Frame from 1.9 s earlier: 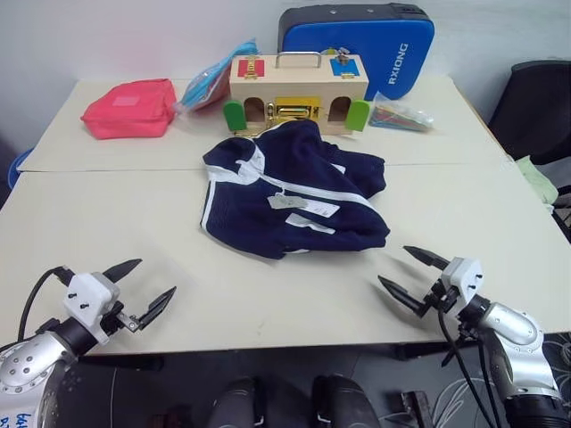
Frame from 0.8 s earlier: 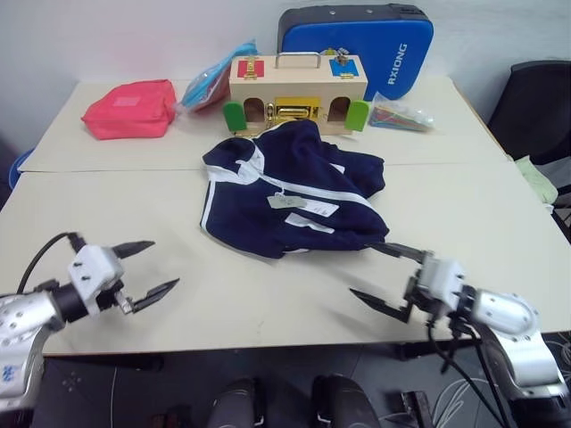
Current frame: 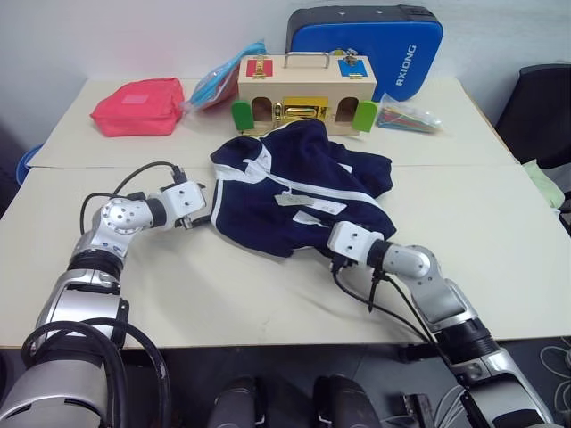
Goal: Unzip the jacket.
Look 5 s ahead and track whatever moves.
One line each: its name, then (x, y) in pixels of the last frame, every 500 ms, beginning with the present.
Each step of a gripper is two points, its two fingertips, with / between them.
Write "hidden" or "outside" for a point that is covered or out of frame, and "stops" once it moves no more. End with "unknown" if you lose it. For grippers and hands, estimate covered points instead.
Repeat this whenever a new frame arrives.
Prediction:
navy jacket with white trim: (301, 191) (308, 195) (312, 246) (313, 268) (315, 278) (316, 283) (313, 282) (314, 277) (319, 275) stops
grey paper hang tag: (294, 200) (308, 206) (324, 259) (325, 287) (321, 303) (318, 312) (315, 311) (317, 305) (319, 302) stops
left gripper: (206, 186)/(219, 217) (227, 220)/(229, 223) (246, 309)/(247, 314) (230, 329)/(231, 339) (204, 323)/(205, 343) (189, 289)/(197, 318) (211, 270)/(222, 309) (215, 259)/(228, 296) (195, 266)/(211, 302) (189, 266)/(204, 308) (216, 274)/(227, 319)
right gripper: (314, 224)/(308, 244) (344, 235)/(342, 240) (386, 268)/(386, 274) (397, 292)/(402, 308) (400, 293)/(413, 326) (406, 234)/(416, 262) (373, 217)/(373, 228) (367, 186)/(366, 191) (386, 177)/(377, 194) (389, 237)/(392, 268) (353, 259)/(351, 290)

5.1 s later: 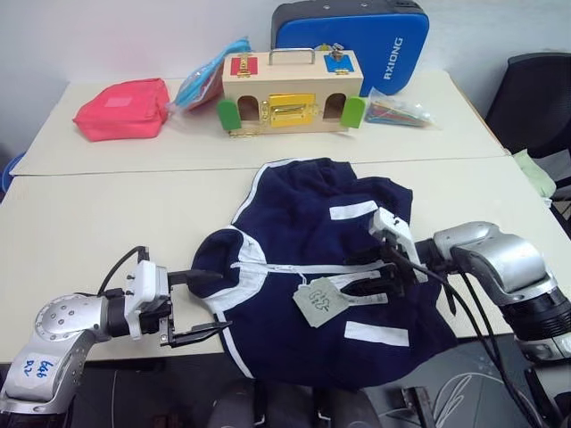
grey paper hang tag: (320, 301) (314, 306) (300, 313) (296, 308) (294, 302) (341, 283) (388, 265) (444, 250) (473, 225) (479, 218) (475, 227)
left gripper: (223, 276)/(233, 322) (220, 276)/(231, 321) (223, 269)/(235, 312) (243, 255)/(250, 295) (264, 245)/(266, 275) (262, 249)/(265, 276) (260, 252)/(264, 278) (256, 256)/(261, 279) (250, 258)/(256, 282) (231, 261)/(239, 287) (189, 263)/(204, 297)
right gripper: (344, 260)/(340, 291) (340, 306)/(338, 312) (305, 313)/(304, 317) (303, 305)/(303, 308) (302, 298)/(302, 300) (349, 278)/(349, 281) (395, 259)/(395, 262) (452, 244)/(452, 247) (482, 221)/(482, 227) (479, 212)/(479, 225) (451, 217)/(448, 250)

